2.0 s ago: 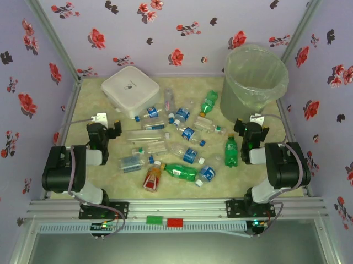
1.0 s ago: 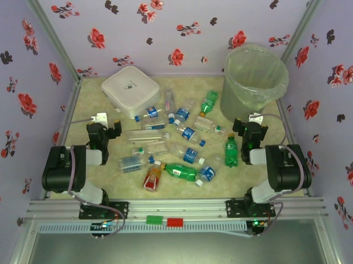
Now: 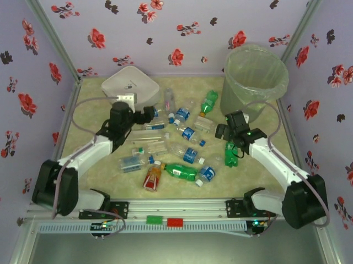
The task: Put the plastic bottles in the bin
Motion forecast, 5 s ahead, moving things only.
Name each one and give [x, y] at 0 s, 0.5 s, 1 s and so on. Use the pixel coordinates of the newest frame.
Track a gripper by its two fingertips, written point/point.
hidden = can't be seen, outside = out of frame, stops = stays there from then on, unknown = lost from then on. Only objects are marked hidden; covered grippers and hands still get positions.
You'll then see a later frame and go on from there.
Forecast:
green bottle with yellow cap: [231, 151] [231, 151] [232, 150] [234, 139] [247, 95] [260, 52] [253, 68] [247, 83] hidden hidden hidden
robot's left gripper: [132, 107]/[151, 107] [148, 109]/[164, 106] [150, 108]/[166, 106] [145, 113]/[162, 110] [116, 123]/[134, 116] [107, 130]/[124, 122] [112, 134]/[128, 126] [112, 134]/[129, 126] [114, 138]/[128, 127] [118, 161]/[126, 144] [125, 170]/[131, 151]
robot's right gripper: [222, 131]/[241, 137] [223, 144]/[241, 147] [227, 148]/[238, 150] [225, 139]/[235, 141] [213, 87]/[223, 90] [255, 47]/[264, 53] [250, 58]/[262, 66] [251, 47]/[269, 60] [209, 92]/[230, 95] [194, 119]/[215, 117] [196, 120]/[216, 118]

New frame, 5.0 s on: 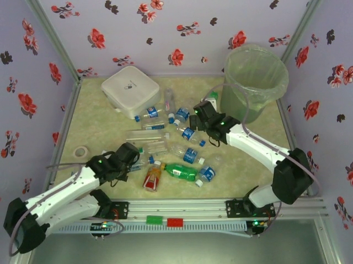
clear bottle with pale blue label and blue cap: [135, 163] [136, 168] [129, 160] [130, 139] [150, 118] [161, 111] [183, 93] [204, 74] [249, 54] [252, 73] hidden
amber bottle with red label: [153, 177] [153, 179] [155, 184] stops
robot's left gripper: [125, 170]/[131, 151] [127, 175]/[131, 159] [126, 173]/[128, 161] [121, 134]/[125, 125] [146, 112]/[152, 107] [156, 115]/[162, 110] [156, 118]/[165, 108] [125, 111]/[137, 100] [135, 124]/[147, 115] [141, 124]/[156, 118] [141, 125]/[159, 122]
robot's right gripper: [196, 120]/[216, 118] [195, 124]/[215, 121] [188, 125]/[208, 122] [170, 130]/[186, 124] [158, 129]/[171, 121] [155, 127]/[165, 120] [157, 125]/[163, 121] [185, 96]/[194, 94] [243, 60]/[255, 61] [244, 74]/[257, 76] [247, 61]/[268, 66]

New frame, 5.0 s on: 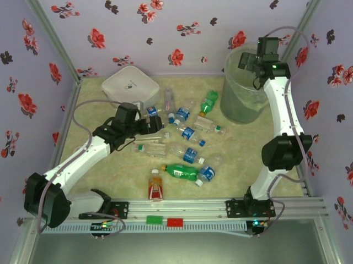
amber bottle with red label: [156, 186] [156, 186] [156, 186] [152, 186] [148, 184] [155, 150] [171, 132] [176, 130] [178, 131] [191, 125] [226, 80]
robot's left gripper: [141, 125]/[159, 122] [145, 146]/[164, 148] [146, 178]/[165, 182] [143, 184]/[161, 186] [144, 184]/[155, 185] [151, 152]/[161, 152] [171, 127]/[179, 130] [177, 129]/[184, 133] [175, 128]/[186, 134] [164, 129]/[179, 136] [144, 121]/[159, 122]
robot's right gripper: [247, 61]/[268, 66] [217, 76]/[240, 78] [194, 116]/[215, 116] [190, 118]/[210, 118] [188, 117]/[208, 117] [193, 111]/[212, 113] [179, 110]/[191, 110] [174, 111]/[179, 111] [174, 113]/[177, 112] [192, 106]/[195, 107] [236, 54]/[240, 55]

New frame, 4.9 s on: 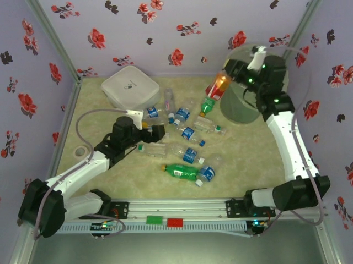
amber bottle with red label: [220, 84] [251, 67] hidden hidden hidden hidden hidden hidden hidden hidden hidden
wide blue-label bottle with white cap: [209, 170] [209, 170] [209, 170] [209, 170] [209, 170] [209, 170] [209, 170] [209, 171] [212, 168] [218, 140] [229, 89]
robot's left gripper: [148, 124]/[164, 126] [134, 125]/[146, 120] [135, 128]/[147, 122] [142, 127]/[156, 124] [140, 124]/[155, 123] [130, 129]/[144, 124] [131, 134]/[144, 129] [138, 136]/[150, 129] [143, 136]/[155, 129] [141, 123]/[154, 118] [142, 125]/[156, 120]
robot's right gripper: [227, 63]/[231, 64] [263, 46]/[268, 49] [257, 61]/[270, 67] [254, 52]/[274, 61] [214, 81]/[235, 85] [194, 132]/[215, 136] [207, 159]/[226, 165] [206, 162]/[220, 170] [209, 160]/[218, 166] [214, 132]/[224, 136] [222, 76]/[232, 80]

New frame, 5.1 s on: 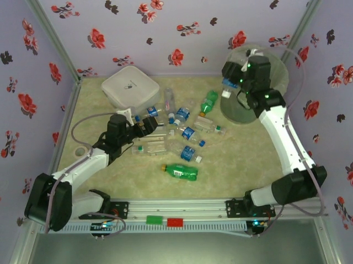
wide blue-label bottle with white cap: [232, 78] [254, 69] [248, 81] hidden hidden hidden hidden hidden hidden hidden hidden
clear square bottle with green neck band: [151, 148] [151, 148] [151, 148] [151, 148] [151, 148] [150, 148] [150, 150] [152, 145] [153, 145] [151, 140] [158, 124]
long clear bottle with white cap: [152, 133] [152, 133] [152, 133] [152, 133] [152, 133] [152, 133] [153, 132] [157, 129] [156, 127] stops
robot's left gripper: [143, 126]/[156, 120] [144, 130]/[157, 125] [143, 131]/[156, 127] [138, 130]/[155, 129] [141, 137]/[157, 137] [141, 144]/[158, 143] [142, 153]/[159, 154] [143, 146]/[160, 150] [146, 149]/[158, 153] [146, 146]/[154, 148] [156, 132]/[164, 132]
robot's right gripper: [228, 66]/[238, 70] [254, 58]/[263, 64] [248, 58]/[263, 69] [243, 54]/[262, 64] [208, 103]/[228, 105] [200, 113]/[220, 116] [198, 114]/[218, 116] [197, 115]/[216, 117] [198, 114]/[217, 118] [195, 115]/[213, 118] [179, 113]/[194, 114]

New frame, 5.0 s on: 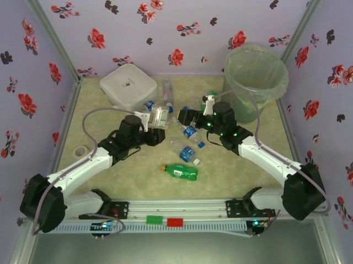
clear square bottle with green neck band: [158, 124] [172, 121] [174, 122] [176, 120] [197, 103] [240, 62] [254, 67] hidden hidden hidden hidden
robot's left gripper: [157, 131]/[164, 132] [173, 130]/[179, 131] [175, 131]/[181, 132] [172, 131]/[183, 133] [148, 126]/[162, 123] [134, 133]/[148, 126] [136, 133]/[150, 125] [141, 132]/[155, 125] [140, 130]/[154, 124] [136, 130]/[150, 123] [125, 136]/[139, 127]
robot's right gripper: [179, 113]/[193, 114] [171, 114]/[182, 114] [170, 115]/[178, 115] [170, 115]/[177, 115] [188, 94]/[198, 95] [245, 47]/[259, 51] [249, 62]/[263, 65] [244, 65]/[265, 70] [232, 60]/[256, 63] [183, 127]/[200, 119] [168, 173]/[181, 160]

